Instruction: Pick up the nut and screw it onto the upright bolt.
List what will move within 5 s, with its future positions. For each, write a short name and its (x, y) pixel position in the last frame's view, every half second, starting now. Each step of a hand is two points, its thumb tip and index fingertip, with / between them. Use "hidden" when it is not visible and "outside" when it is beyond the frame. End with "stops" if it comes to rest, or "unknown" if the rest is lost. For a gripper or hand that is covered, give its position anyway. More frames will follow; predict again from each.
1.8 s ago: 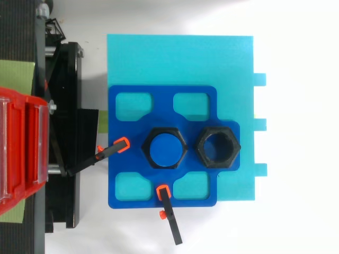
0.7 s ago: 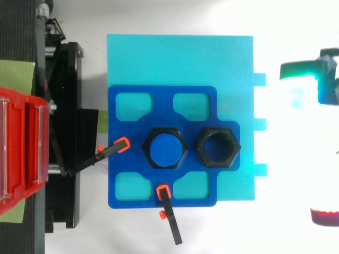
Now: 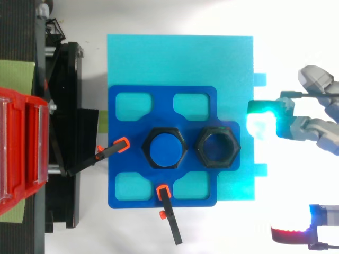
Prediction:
five-fingered robot hand: (281, 214)/(257, 129) (254, 204)/(234, 126) (242, 189)/(225, 114) (234, 183)/(219, 113) (228, 181)/(214, 115) (226, 181)/(211, 115) (226, 179)/(212, 116) (227, 175)/(215, 116) (227, 175)/(217, 113) (227, 174)/(218, 111) (228, 173)/(221, 113)

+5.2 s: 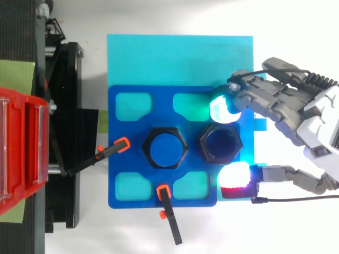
black hex nut: (220, 143) (222, 143) (226, 145) (228, 142) (229, 139) (227, 137) (205, 138) (184, 138) (167, 137) (170, 132) (171, 140)
five-fingered robot hand: (228, 173)/(222, 114) (229, 172)/(224, 114) (234, 175)/(227, 116) (240, 178)/(229, 107) (246, 181)/(230, 97) (246, 183)/(227, 90) (224, 179)/(203, 94) (203, 175)/(180, 97) (185, 171)/(163, 98) (185, 167)/(170, 94) (185, 175)/(171, 102)

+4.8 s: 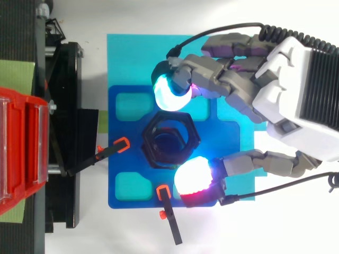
black hex nut: (171, 138) (171, 143) (169, 147) (168, 150) (166, 153) (164, 154) (164, 155) (164, 156) (164, 154) (162, 151) (162, 151)
five-fingered robot hand: (186, 173)/(171, 100) (185, 179)/(171, 105) (183, 183)/(170, 109) (181, 186)/(169, 113) (179, 188)/(167, 115) (177, 191)/(165, 117) (177, 192)/(165, 118) (178, 192)/(165, 119) (179, 188)/(167, 117) (179, 183)/(168, 114) (181, 183)/(171, 114)

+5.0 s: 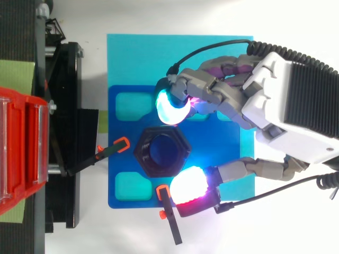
five-fingered robot hand: (181, 183)/(171, 114) (182, 182)/(171, 113) (183, 181)/(173, 111) (186, 180)/(175, 110) (187, 179)/(177, 109) (188, 177)/(170, 103) (190, 175)/(159, 94) (188, 185)/(148, 97) (184, 199)/(134, 109) (178, 216)/(123, 122) (177, 227)/(123, 134)

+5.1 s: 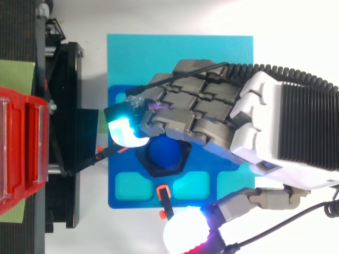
five-fingered robot hand: (177, 229)/(123, 137) (179, 222)/(129, 134) (181, 215)/(134, 131) (183, 206)/(140, 128) (184, 193)/(152, 121) (186, 188)/(161, 119) (191, 182)/(175, 119) (207, 161)/(199, 110) (206, 161)/(173, 87) (197, 172)/(135, 70) (189, 190)/(126, 90)

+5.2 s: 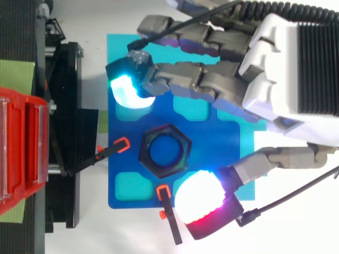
five-fingered robot hand: (190, 194)/(128, 97) (179, 202)/(121, 115) (177, 220)/(119, 132) (177, 233)/(118, 145) (179, 233)/(121, 147) (181, 228)/(125, 145) (186, 210)/(134, 144) (190, 186)/(153, 129) (193, 172)/(178, 121) (193, 174)/(167, 118) (190, 183)/(132, 111)

